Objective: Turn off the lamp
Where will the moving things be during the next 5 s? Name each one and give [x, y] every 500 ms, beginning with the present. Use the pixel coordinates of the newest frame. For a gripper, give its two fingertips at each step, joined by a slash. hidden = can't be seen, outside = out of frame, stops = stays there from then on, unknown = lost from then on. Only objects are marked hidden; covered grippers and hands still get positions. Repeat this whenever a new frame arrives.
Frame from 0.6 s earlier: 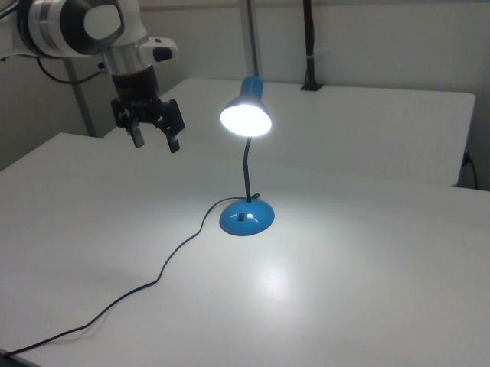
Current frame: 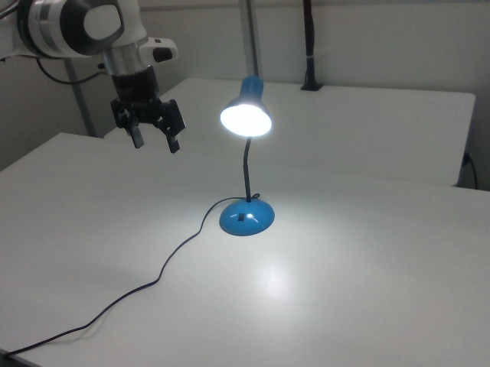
gripper: [175, 151]/[143, 147] [172, 154]/[147, 153] [161, 157]/[161, 157] [173, 170]/[172, 170] [213, 211]/[212, 211] [231, 225]/[231, 225] [242, 225]/[242, 225] [244, 222]/[243, 222] [244, 219]/[243, 219] [244, 223]/[243, 222] [227, 230]/[227, 230]

